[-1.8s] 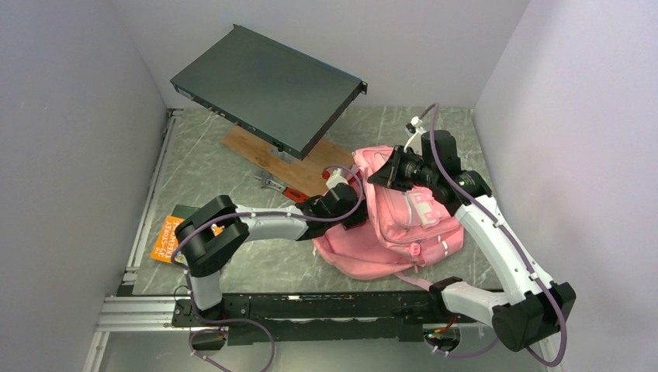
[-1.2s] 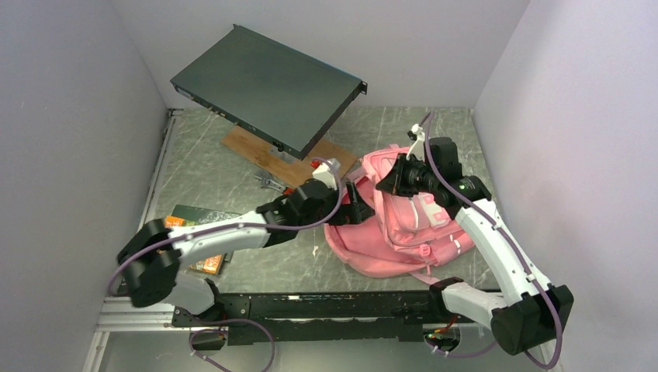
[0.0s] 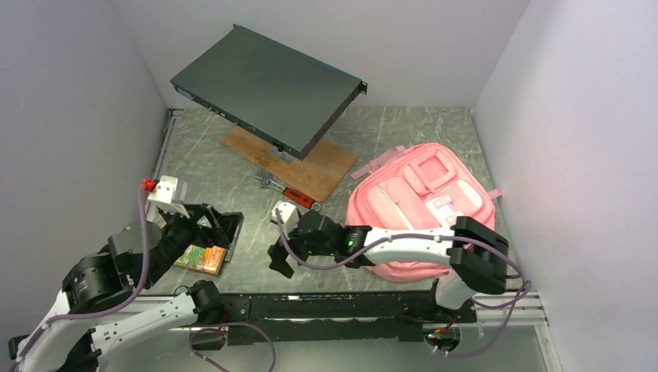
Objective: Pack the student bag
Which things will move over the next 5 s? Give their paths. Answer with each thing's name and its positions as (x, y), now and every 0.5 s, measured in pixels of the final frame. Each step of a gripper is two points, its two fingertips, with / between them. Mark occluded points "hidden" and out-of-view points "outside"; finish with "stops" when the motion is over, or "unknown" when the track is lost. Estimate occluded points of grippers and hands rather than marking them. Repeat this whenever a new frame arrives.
orange illustrated book: (191, 245) (192, 245) (194, 245) (194, 245) (195, 245) (204, 244) (210, 244) (214, 243) (220, 242) (240, 242) (253, 242)
dark green shrink-wrapped book: (204, 233) (204, 233) (204, 233) (204, 233) (205, 233) (219, 233) (230, 232) (230, 232) (230, 232) (249, 232) (259, 231)
robot's left gripper: (210, 205)/(242, 212) (201, 215)/(234, 208) (169, 244)/(183, 216) (154, 229)/(172, 204) (158, 221)/(176, 200) (192, 210)/(207, 192) (222, 207)/(241, 191) (173, 223)/(191, 199) (196, 238)/(209, 215) (230, 236)/(242, 215) (226, 249)/(241, 227)
robot's right gripper: (270, 264)/(286, 238) (264, 248)/(283, 224) (270, 240)/(290, 218) (257, 246)/(275, 226) (259, 248)/(278, 228) (260, 246)/(279, 227) (260, 250)/(280, 235) (249, 255)/(267, 242) (250, 250)/(268, 238) (264, 242)/(281, 240) (271, 238)/(280, 239)

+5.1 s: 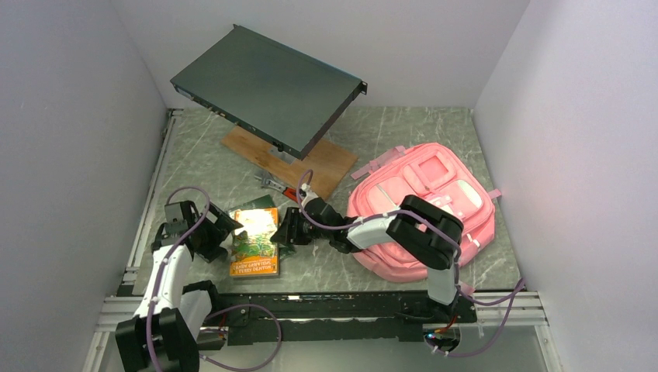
orange illustrated book: (255, 243) (258, 242) (260, 236) (262, 231) (281, 226) (308, 243) (320, 253) (318, 237) (314, 216) (295, 197) (279, 204)
robot's left gripper: (224, 249)/(240, 226) (235, 252)/(250, 230) (238, 235)/(251, 217) (248, 232)/(251, 229) (264, 222)/(267, 222) (304, 237)/(305, 241) (310, 239)/(310, 243) (289, 211)/(301, 229) (289, 216)/(295, 227) (292, 212)/(294, 214) (260, 222)/(264, 223)
robot's right gripper: (271, 239)/(280, 239) (273, 237)/(280, 237) (275, 234)/(280, 235) (272, 235)/(279, 235) (295, 227)/(314, 212) (333, 217)/(344, 199) (336, 246)/(336, 239) (334, 233)/(334, 230) (333, 210)/(332, 207) (333, 193)/(337, 189) (348, 222)/(363, 216)

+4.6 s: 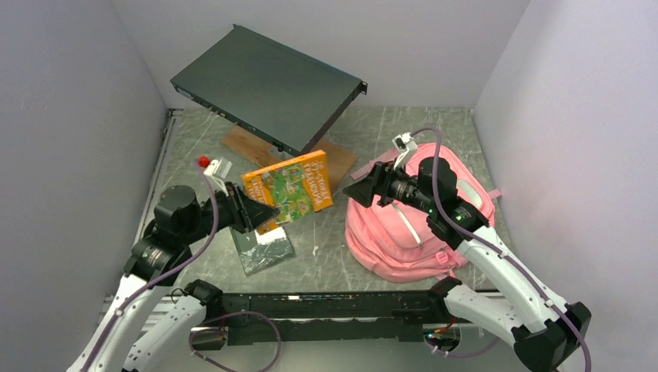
pink backpack: (422, 212) (422, 212) (422, 212) (419, 212) (414, 214) stops
orange illustrated book: (289, 191) (275, 208) (290, 218) (310, 234) (354, 225) (384, 219) hidden hidden hidden hidden hidden
robot's left gripper: (275, 208)/(278, 209) (263, 224)/(267, 225) (275, 234)/(279, 235) (300, 247)/(303, 245) (340, 234)/(343, 232) (379, 228)/(382, 225) (400, 212)/(404, 208) (384, 220)/(401, 210) (400, 225)/(404, 222) (372, 234)/(385, 233) (311, 231)/(329, 237)
robot's right gripper: (344, 189)/(359, 184) (350, 230)/(362, 225) (361, 229)/(364, 228) (376, 198)/(377, 198) (382, 194)/(382, 194) (379, 194)/(380, 194) (377, 196)/(377, 196) (378, 195)/(379, 195) (382, 193)/(382, 193) (380, 200)/(380, 199) (360, 217)/(376, 213)

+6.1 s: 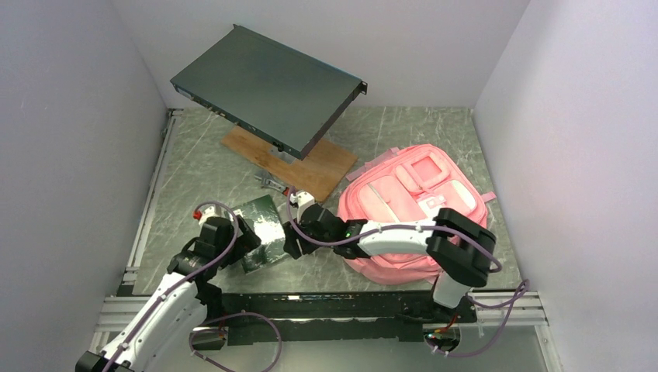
dark green shrink-wrapped book: (260, 233) (263, 231) (266, 229) (269, 227) (272, 228) (285, 240) (299, 253) (299, 252) (299, 251) (300, 249) (297, 242)
robot's left gripper: (235, 255)/(258, 240) (246, 251)/(266, 236) (247, 251)/(267, 236) (251, 251)/(270, 235) (253, 243)/(271, 229) (264, 247)/(279, 233) (260, 251)/(278, 237) (263, 256)/(285, 246) (271, 255)/(295, 250) (272, 253)/(294, 249) (267, 254)/(286, 247)
robot's right gripper: (285, 248)/(299, 238) (282, 245)/(295, 239) (292, 239)/(307, 234) (298, 241)/(303, 240) (289, 243)/(289, 243) (265, 244)/(267, 242) (279, 229)/(292, 225) (309, 256)/(328, 255) (311, 255)/(329, 257) (311, 250)/(324, 252) (298, 241)/(310, 241)

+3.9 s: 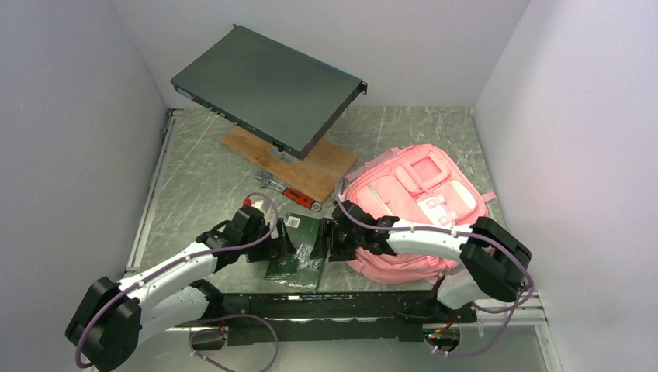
dark green shrink-wrapped book: (299, 252) (300, 249) (294, 243) (311, 237) (331, 237) (334, 237) (327, 231) (314, 237) (310, 253) (302, 255) (285, 249)
robot's left gripper: (270, 256)/(294, 251) (271, 254)/(295, 250) (267, 253)/(288, 247) (285, 248)/(303, 242) (313, 257)/(328, 251) (314, 258)/(329, 251) (309, 257)/(324, 253) (281, 216)/(302, 224) (262, 213)/(284, 233) (289, 244)/(295, 258) (276, 236)/(278, 238)
robot's right gripper: (311, 256)/(329, 258) (310, 250)/(325, 253) (302, 245)/(314, 245) (312, 233)/(327, 232) (333, 229)/(355, 229) (338, 244)/(357, 245) (342, 246)/(343, 247) (339, 238)/(340, 237) (339, 258)/(339, 256) (343, 261)/(343, 259) (338, 247)/(344, 229)

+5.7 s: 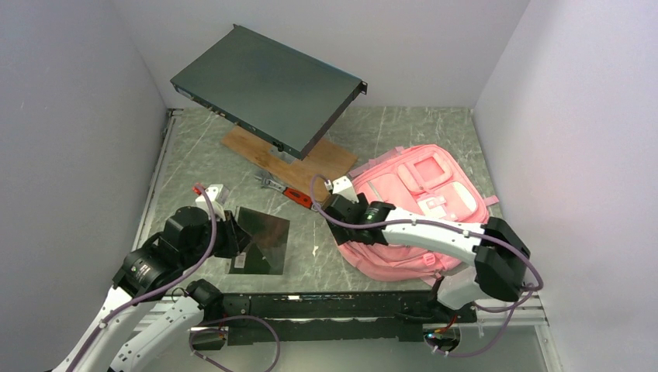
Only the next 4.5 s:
pink backpack: (413, 213) (413, 213) (411, 213) (409, 215) (407, 218) (404, 220) stops
dark green shrink-wrapped book: (260, 242) (272, 242) (298, 239) (338, 228) (375, 213) hidden hidden hidden hidden hidden
robot's left gripper: (249, 237)/(252, 237) (259, 237)/(262, 237) (290, 232)/(292, 232) (331, 223)/(332, 222) (361, 208)/(363, 207) (389, 198)/(391, 197) (376, 217)/(393, 202) (370, 229)/(375, 226) (378, 223)/(391, 215) (355, 228)/(374, 229)
robot's right gripper: (342, 231)/(363, 222) (358, 225)/(360, 224) (378, 202)/(378, 202) (386, 195)/(387, 195) (387, 199)/(387, 199) (383, 201)/(383, 201) (382, 201)/(383, 201) (382, 202)/(383, 202) (382, 201)/(383, 201) (377, 207)/(378, 207)

